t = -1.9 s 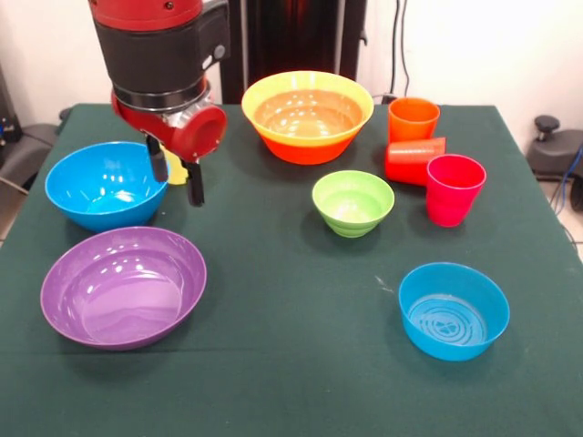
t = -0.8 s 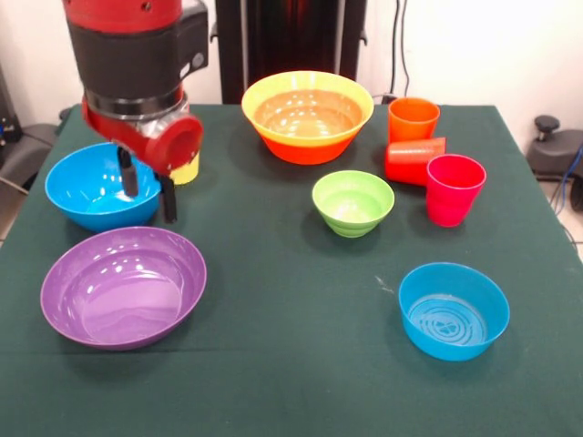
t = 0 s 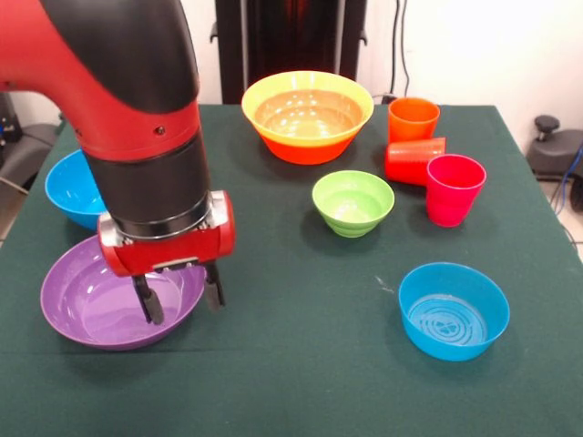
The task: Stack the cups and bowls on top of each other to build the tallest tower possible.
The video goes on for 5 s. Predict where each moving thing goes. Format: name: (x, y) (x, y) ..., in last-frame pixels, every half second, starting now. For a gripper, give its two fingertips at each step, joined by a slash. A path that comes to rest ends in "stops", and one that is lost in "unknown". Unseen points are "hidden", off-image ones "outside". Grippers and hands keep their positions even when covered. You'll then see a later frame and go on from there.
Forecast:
gripper: (212, 308)/(168, 316) (204, 309)/(161, 318) (173, 264)/(130, 268) (173, 220)/(132, 220) (180, 233)/(139, 233) (194, 246)/(153, 247) (214, 263)/(174, 265) (225, 270)/(186, 272) (224, 274)/(186, 276) (209, 285)/(172, 286) (204, 292)/(167, 292)

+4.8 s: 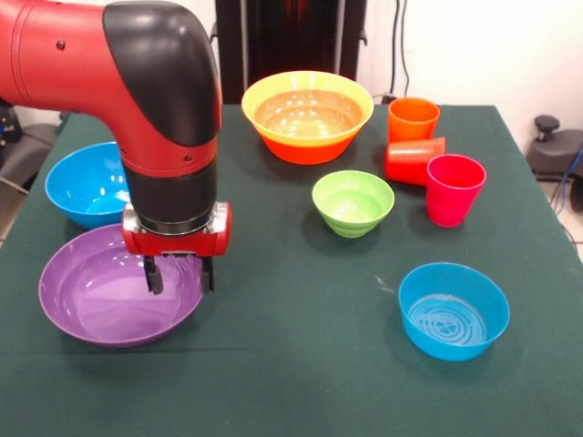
purple bowl: (121, 286) (124, 283) (123, 283) (121, 286) (121, 286) (119, 286) (112, 286) (103, 285) (102, 274) (106, 228) (128, 173)
gripper: (204, 290)/(167, 290) (204, 293)/(167, 293) (204, 293)/(167, 292) (211, 292)/(174, 292) (209, 293)/(172, 292) (211, 294)/(174, 293) (203, 300)/(175, 299) (182, 298)/(176, 297) (176, 289)/(173, 289) (180, 227)/(180, 227) (185, 165)/(185, 165)

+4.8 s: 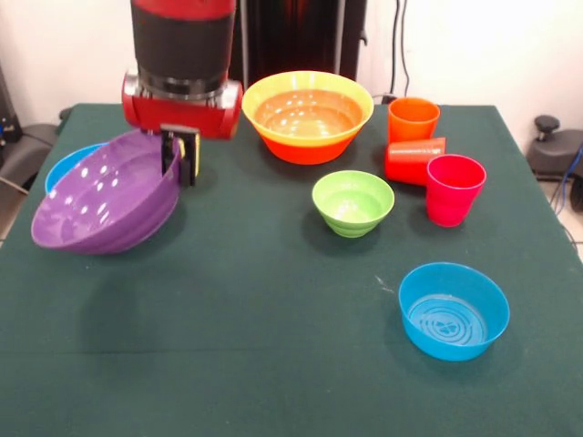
purple bowl: (108, 194) (148, 152) (203, 123) (239, 105) (246, 81) (276, 65) (292, 79) (263, 84) (234, 84) (251, 80) (268, 88)
gripper: (182, 192)/(182, 192) (205, 141)/(205, 141) (269, 117)/(269, 117) (298, 107)/(298, 107) (297, 85)/(297, 85) (319, 65)/(319, 65) (350, 82)/(350, 82) (301, 93)/(301, 93) (282, 89)/(282, 89) (298, 84)/(298, 84) (317, 89)/(317, 89)

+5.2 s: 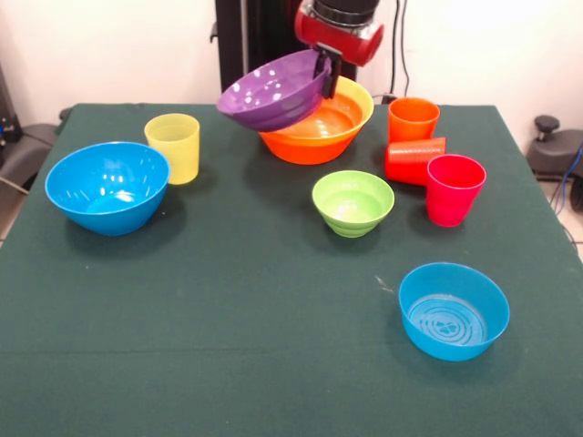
purple bowl: (275, 92) (284, 95) (289, 89) (290, 86) (299, 101) (308, 116) stops
gripper: (322, 96)/(322, 96) (330, 100)/(330, 100) (335, 93)/(335, 93) (336, 90)/(336, 90) (347, 96)/(325, 86) (345, 96)/(321, 84) (338, 79)/(313, 67) (275, 88)/(250, 74) (200, 129)/(175, 113) (186, 167)/(160, 151) (190, 195)/(163, 179)

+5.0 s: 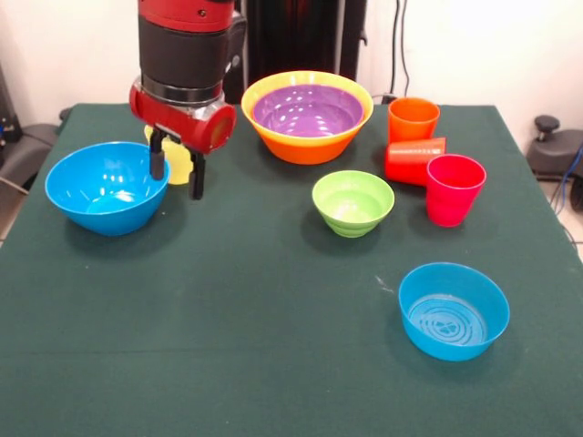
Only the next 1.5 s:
gripper: (190, 196)/(163, 180) (175, 206)/(143, 194) (173, 198)/(137, 194) (197, 200)/(161, 196)

